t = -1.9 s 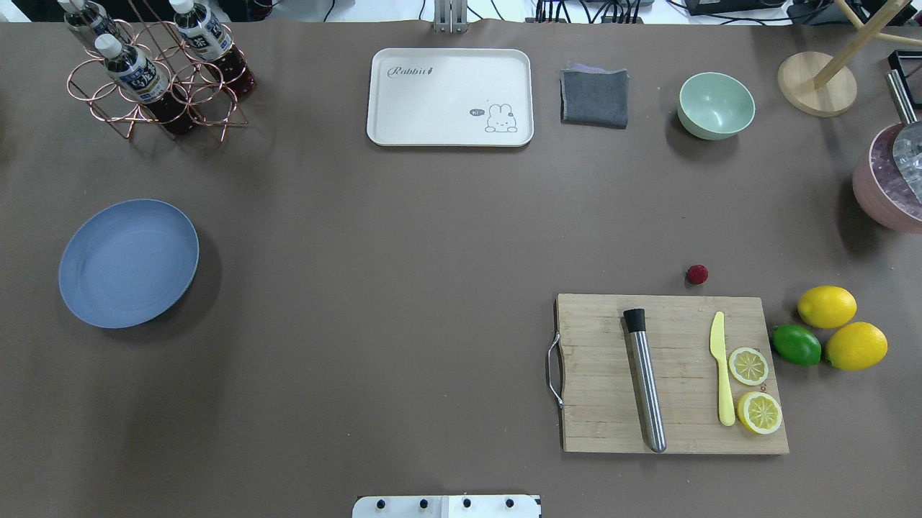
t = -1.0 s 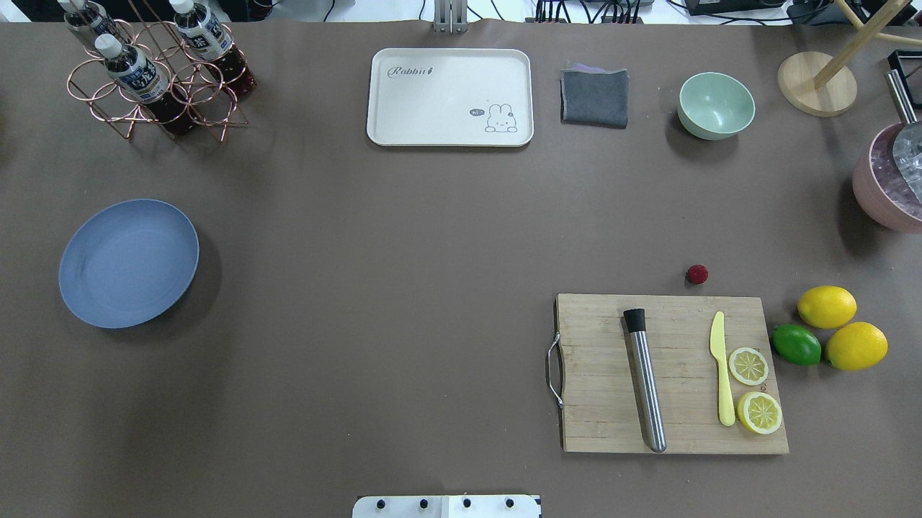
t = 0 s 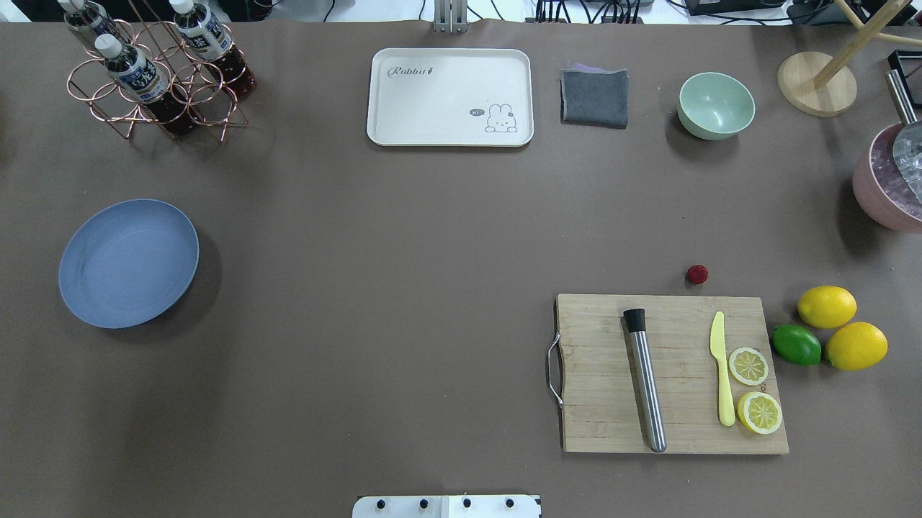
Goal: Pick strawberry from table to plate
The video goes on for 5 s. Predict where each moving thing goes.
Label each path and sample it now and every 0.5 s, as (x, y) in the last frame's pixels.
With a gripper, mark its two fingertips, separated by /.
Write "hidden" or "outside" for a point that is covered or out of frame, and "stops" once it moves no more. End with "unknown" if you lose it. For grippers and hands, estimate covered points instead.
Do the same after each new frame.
robot's left gripper: outside outside outside outside outside outside outside outside outside/(16, 232) (35, 255)/(74, 253) (65, 248)/(89, 247)
robot's right gripper: outside outside outside outside outside outside outside (919, 140)/outside (846, 145)/(903, 151) (809, 160)/(865, 168) (803, 165)/(859, 174)

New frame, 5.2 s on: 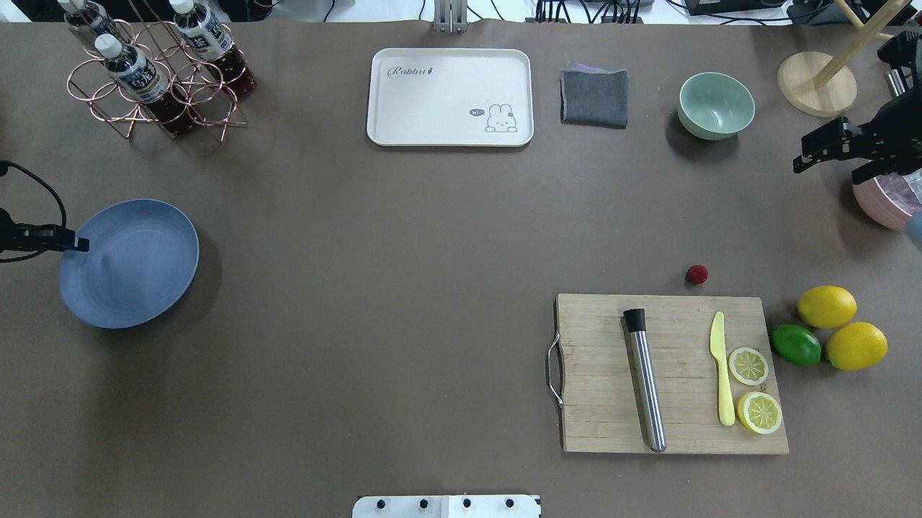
blue plate: (130, 263) (151, 240) (177, 217) (258, 201) (354, 226) (425, 266) (435, 281) (442, 283) (444, 284) (437, 292) (436, 294)
red strawberry: (697, 275) (697, 275) (697, 275) (697, 275) (697, 275) (697, 275) (697, 275) (697, 275) (697, 275) (689, 271) (659, 242)
robot's left gripper: (71, 246)/(90, 245) (92, 249)/(93, 249) (116, 218)/(117, 217) (193, 208)/(194, 208) (285, 234)/(287, 233) (354, 275)/(355, 275) (366, 290)/(367, 290) (372, 293)/(374, 293) (373, 294)/(375, 293) (352, 291)/(386, 281) (321, 273)/(374, 262)
robot's right gripper: (797, 168)/(853, 178) (793, 170)/(849, 180) (790, 170)/(846, 179) (753, 193)/(809, 197) (702, 224)/(756, 225) (684, 250)/(738, 249) (672, 266)/(724, 264) (673, 269)/(724, 267) (674, 272)/(717, 270) (680, 271)/(697, 270) (662, 239)/(680, 239)

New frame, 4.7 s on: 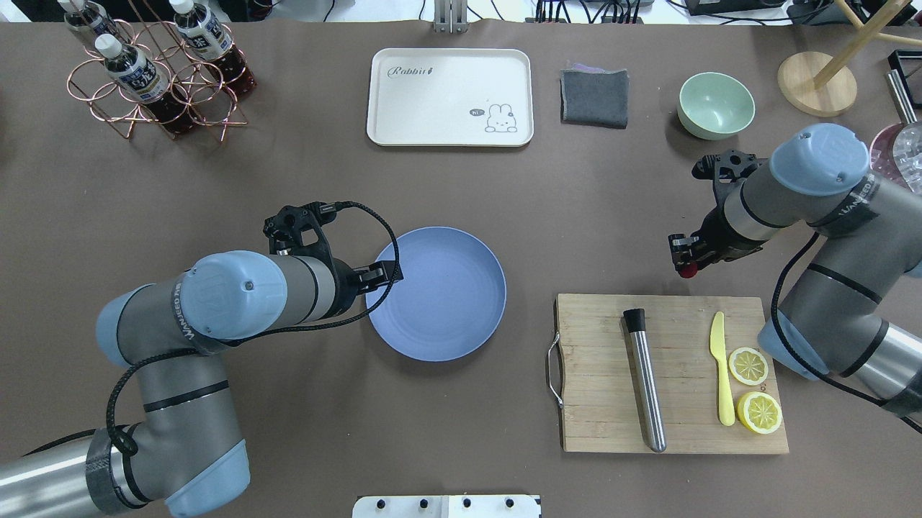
red strawberry: (687, 268) (643, 227) (564, 243) (488, 266) (460, 281) (446, 292) (433, 299) stops
robot's left gripper: (345, 290)/(390, 276) (305, 253)/(359, 249) (245, 196)/(300, 203) (181, 172)/(237, 179) (116, 170)/(170, 181) (42, 163)/(97, 175) (20, 163)/(76, 174) (2, 157)/(59, 168) outside outside outside
robot's right gripper: (677, 265)/(695, 264) (640, 224)/(658, 224) (548, 231)/(567, 231) (479, 263)/(498, 264) (450, 277)/(468, 278) (439, 288)/(456, 288) (425, 295)/(454, 296) (438, 257)/(494, 263) (614, 210)/(677, 207) (860, 186)/outside outside

